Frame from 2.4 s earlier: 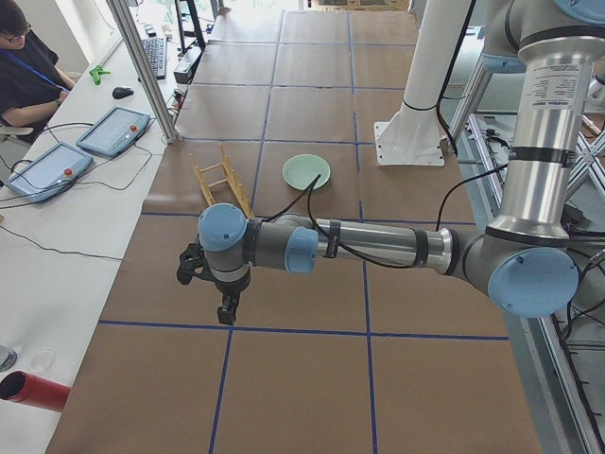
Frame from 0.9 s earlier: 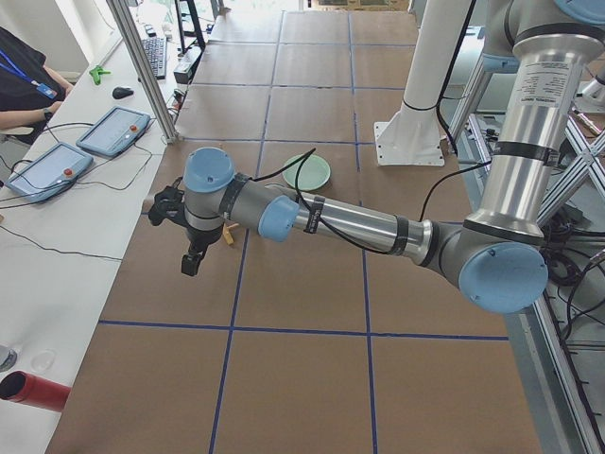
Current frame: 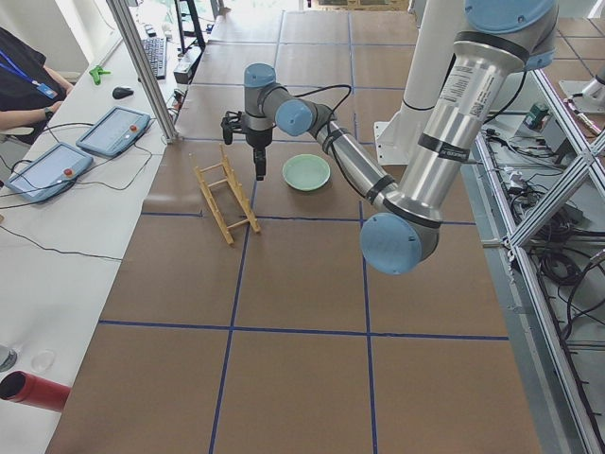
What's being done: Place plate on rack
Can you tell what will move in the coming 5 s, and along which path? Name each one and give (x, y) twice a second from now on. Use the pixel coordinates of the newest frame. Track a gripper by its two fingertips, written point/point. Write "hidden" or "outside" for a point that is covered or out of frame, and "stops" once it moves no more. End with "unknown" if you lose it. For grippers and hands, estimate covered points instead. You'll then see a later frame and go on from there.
light green plate: (306, 172) (306, 172) (306, 172) (306, 172) (306, 172) (306, 172) (307, 173) (305, 170) (285, 144) (246, 109) (208, 97)
robot's left gripper: (260, 180)/(258, 161) (279, 160)/(273, 146) (285, 157)/(279, 146) (294, 159)/(288, 152) (296, 159)/(294, 156) (299, 160)/(297, 157) (301, 163)/(299, 161) (297, 158)/(297, 157) (281, 122)/(280, 122) (236, 78)/(236, 78) (205, 69)/(205, 68)

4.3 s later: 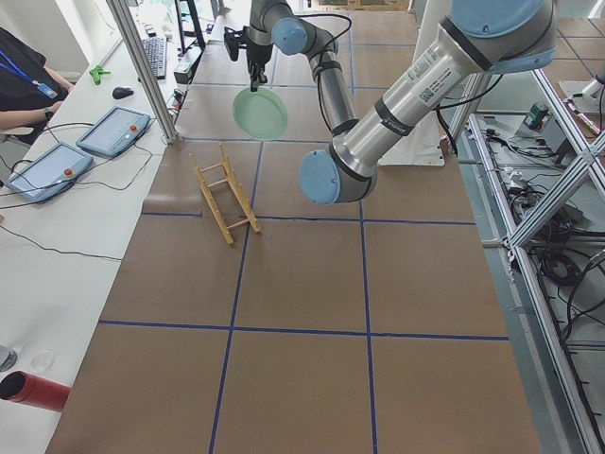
light green plate: (260, 113) (221, 102) (204, 103) (197, 111) (195, 120) (197, 130) (200, 140) (203, 144) (207, 147) (210, 150) (209, 152)
robot's left gripper: (254, 93)/(253, 92) (214, 68)/(213, 67) (192, 73)/(192, 72) (197, 87)/(196, 86) (200, 103)/(200, 102) (201, 109)/(201, 108) (204, 115)/(204, 114) (205, 119)/(205, 118) (207, 123)/(207, 123) (209, 126)/(209, 123) (210, 137)/(210, 115)

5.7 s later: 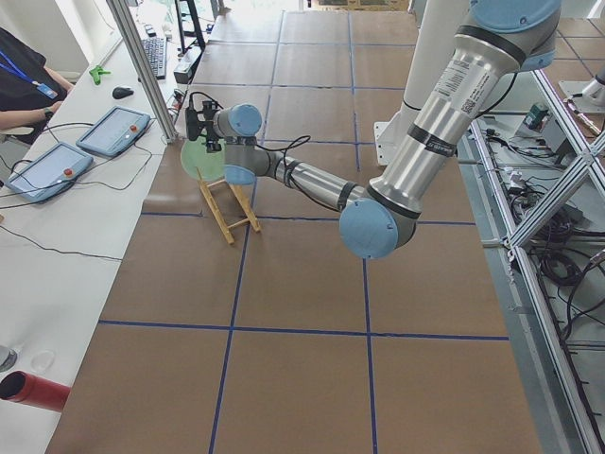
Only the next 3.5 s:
robot's left gripper: (204, 144)/(203, 117) (197, 166)/(202, 143) (187, 232)/(202, 206) (212, 296)/(223, 265) (224, 308)/(232, 275) (228, 324)/(235, 291) (226, 323)/(234, 291) (236, 308)/(242, 275)

